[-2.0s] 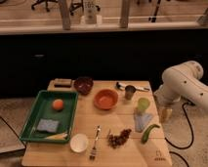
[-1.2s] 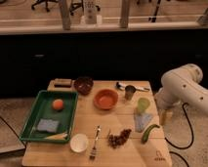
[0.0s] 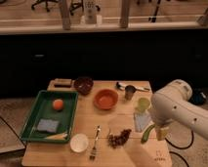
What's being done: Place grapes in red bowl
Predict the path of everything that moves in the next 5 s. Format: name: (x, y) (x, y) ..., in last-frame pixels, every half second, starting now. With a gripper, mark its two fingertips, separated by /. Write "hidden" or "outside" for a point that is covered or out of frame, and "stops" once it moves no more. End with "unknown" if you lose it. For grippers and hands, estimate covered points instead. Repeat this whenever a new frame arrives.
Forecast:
robot's right gripper: (161, 139)/(151, 113) (157, 143)/(145, 117) (153, 146)/(141, 120) (150, 147)/(137, 122) (146, 149)/(133, 123) (141, 150)/(128, 124) (136, 150)/(125, 125) (134, 152)/(122, 127) (133, 153)/(122, 129) (132, 154)/(123, 130) (132, 154)/(123, 130)

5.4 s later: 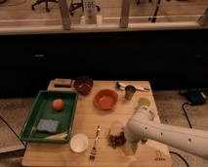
bunch of dark red grapes: (119, 139) (119, 141) (120, 142) (123, 140) (126, 136) (127, 129) (127, 121) (127, 115) (126, 110) (124, 105) (123, 101)
robot's right gripper: (131, 154)/(123, 130) (130, 152)/(124, 133) (129, 145)/(127, 140) (131, 138)/(131, 135) (133, 132)/(132, 129) (133, 125)/(132, 122) (133, 117)/(132, 115) (132, 111)/(132, 109) (132, 105)/(132, 103) (131, 100)/(130, 98) (128, 97)/(128, 95)

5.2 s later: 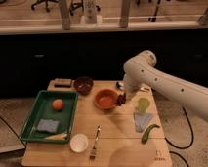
bunch of dark red grapes: (122, 99) (121, 98) (120, 97) (119, 98) (117, 97) (116, 97) (115, 97) (114, 98) (113, 98) stops
robot's right gripper: (127, 96)/(127, 94) (126, 94)/(125, 93) (124, 93)/(124, 91) (123, 93)/(122, 91) (121, 92)/(120, 91) (119, 92)/(118, 91) (118, 92)/(117, 91) (117, 92)/(115, 91) stops

